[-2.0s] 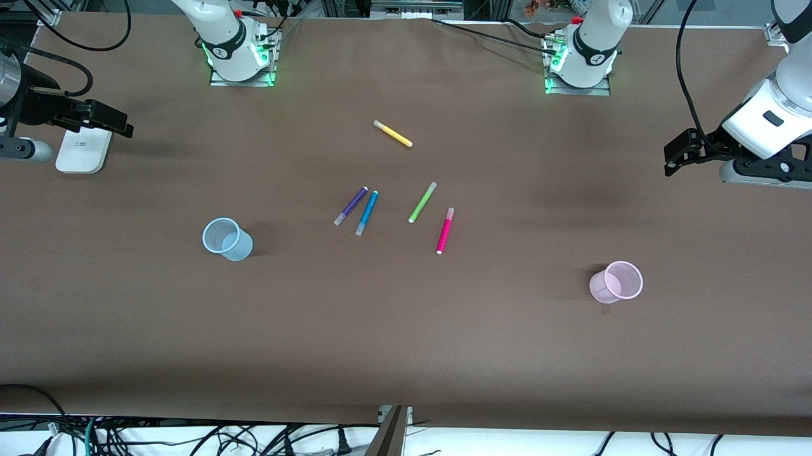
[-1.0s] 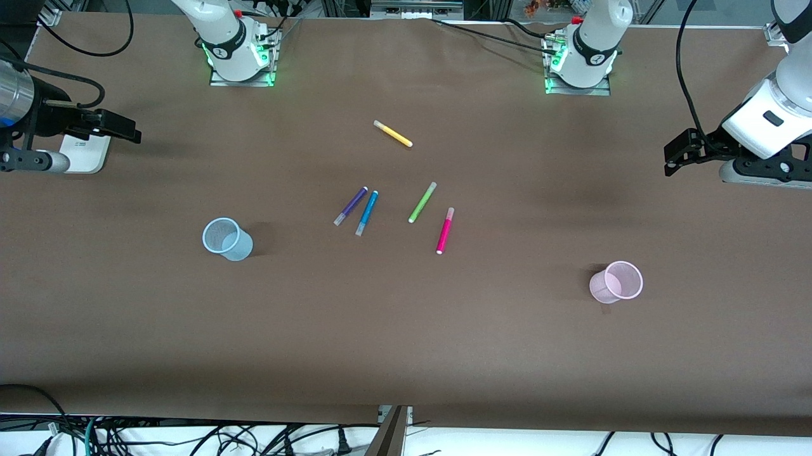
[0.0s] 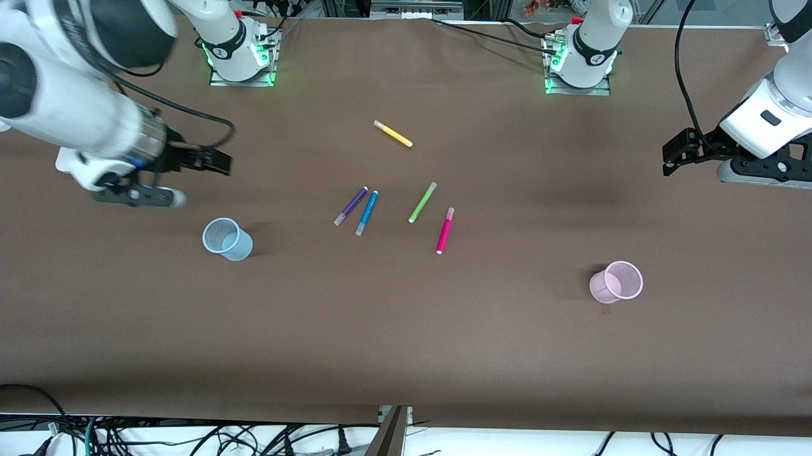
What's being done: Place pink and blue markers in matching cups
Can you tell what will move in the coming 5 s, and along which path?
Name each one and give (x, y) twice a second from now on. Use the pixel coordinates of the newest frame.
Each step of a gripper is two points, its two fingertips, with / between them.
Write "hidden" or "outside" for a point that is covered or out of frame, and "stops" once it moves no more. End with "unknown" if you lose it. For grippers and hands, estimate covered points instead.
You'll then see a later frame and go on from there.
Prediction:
blue marker: (367, 213) (367, 213) (367, 213) (367, 213) (367, 213) (367, 213) (367, 213) (368, 214) (337, 214) (281, 211) (229, 208)
robot's left gripper: (666, 172)/(718, 177) (666, 172)/(718, 177) (637, 171)/(686, 178) (568, 196)/(608, 208) (529, 215)/(564, 227) (485, 219)/(519, 230) (471, 221)/(500, 229) (448, 220)/(477, 226) (443, 213)/(468, 218) (441, 214)/(457, 218) (448, 212)/(454, 213)
robot's right gripper: (181, 167)/(226, 171) (256, 191)/(296, 199) (304, 201)/(341, 209) (339, 206)/(372, 214) (351, 210)/(382, 218) (355, 211)/(385, 218) (362, 215)/(376, 218) (365, 218)/(370, 219) (332, 219)/(338, 221) (276, 212)/(282, 214) (226, 212)/(231, 214)

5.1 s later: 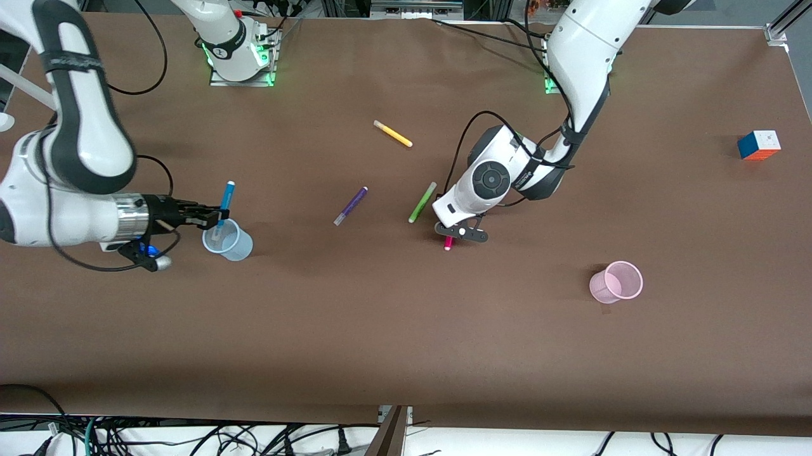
blue marker: (223, 208) (225, 209) (227, 214) (228, 231) (228, 240) stops
pink marker: (452, 227) hidden hidden hidden (620, 279) stops
robot's left gripper: (449, 210)/(456, 211) (489, 206)/(496, 207) (557, 201)/(564, 203) (639, 210)/(646, 215) (660, 242)/(665, 247) (653, 246)/(662, 256) (627, 236)/(657, 263) (600, 210)/(644, 223) (635, 179)/(685, 188) (654, 184)/(705, 190) (670, 167)/(720, 171)
robot's right gripper: (223, 212)/(228, 214) (218, 209)/(221, 212) (228, 210)/(231, 212) (221, 211)/(228, 217) (208, 213)/(218, 223) (153, 198)/(173, 209) (107, 166)/(150, 173) (99, 158)/(148, 165) (96, 154)/(146, 161) (100, 138)/(151, 145) (103, 130)/(152, 136)

